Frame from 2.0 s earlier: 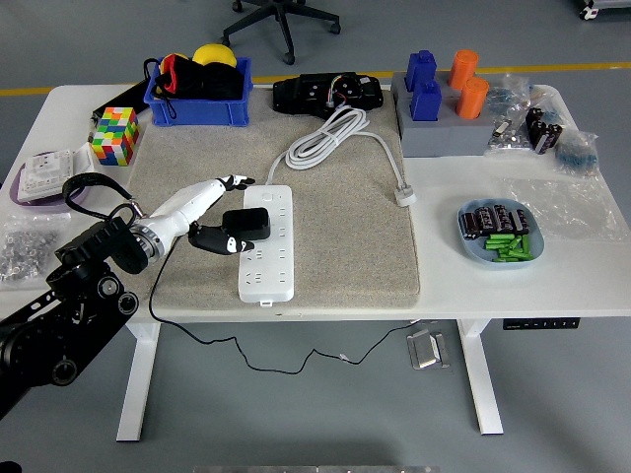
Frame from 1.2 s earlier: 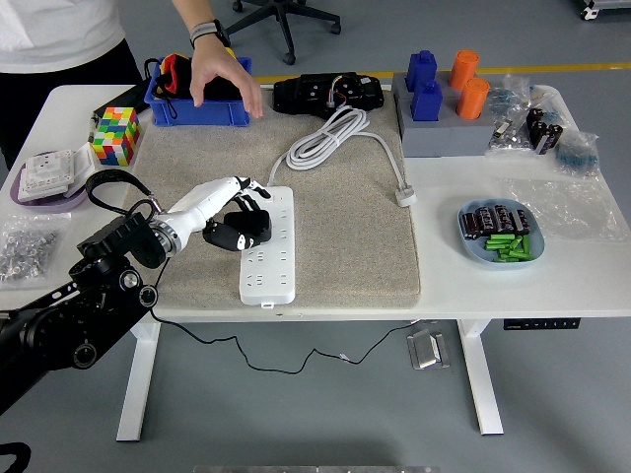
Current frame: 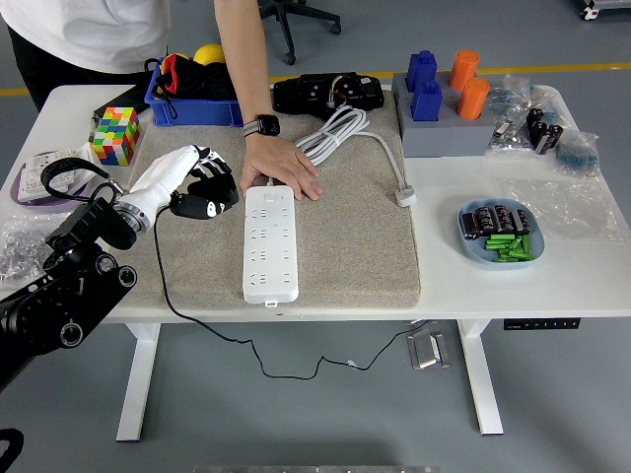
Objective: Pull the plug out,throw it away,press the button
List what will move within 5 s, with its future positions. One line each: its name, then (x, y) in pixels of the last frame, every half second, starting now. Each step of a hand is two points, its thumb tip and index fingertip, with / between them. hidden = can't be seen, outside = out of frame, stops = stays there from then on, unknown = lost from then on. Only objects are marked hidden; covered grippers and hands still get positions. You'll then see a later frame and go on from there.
black power adapter plug: (212, 193) (190, 207) (192, 218) (187, 218) (187, 218) (187, 218) (187, 218) hidden hidden (187, 218) (187, 218)
black and white robot hand: (229, 206)/(230, 171) (208, 217)/(206, 185) (206, 222)/(205, 177) (250, 175)/(220, 102) (264, 203)/(275, 180) (261, 191)/(277, 189) (257, 198)/(272, 193) (257, 203)/(272, 199) (260, 185)/(276, 181) (246, 150)/(260, 135) (196, 144)/(182, 107)
human hand: (245, 197)/(299, 199) (244, 197)/(298, 199) (244, 197)/(298, 199) (244, 196)/(297, 198) (244, 196)/(297, 198) (244, 196)/(297, 198) (244, 196)/(297, 198) (244, 196)/(297, 198) (244, 196)/(297, 198) (244, 195)/(298, 198) (184, 121)/(221, 127)

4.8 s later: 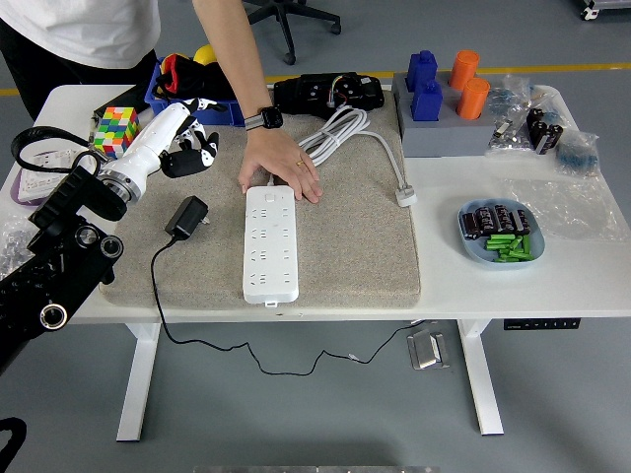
black and white robot hand: (215, 135)/(225, 108) (167, 158)/(118, 105) (162, 153)/(115, 102) (159, 151)/(115, 101) (160, 153)/(117, 102) (158, 151)/(114, 101) (151, 149)/(108, 99) (149, 149)/(106, 100) (152, 151)/(109, 102) stops
human hand: (244, 193)/(299, 199) (94, 12)/(104, 18) outside outside outside outside outside outside outside outside outside

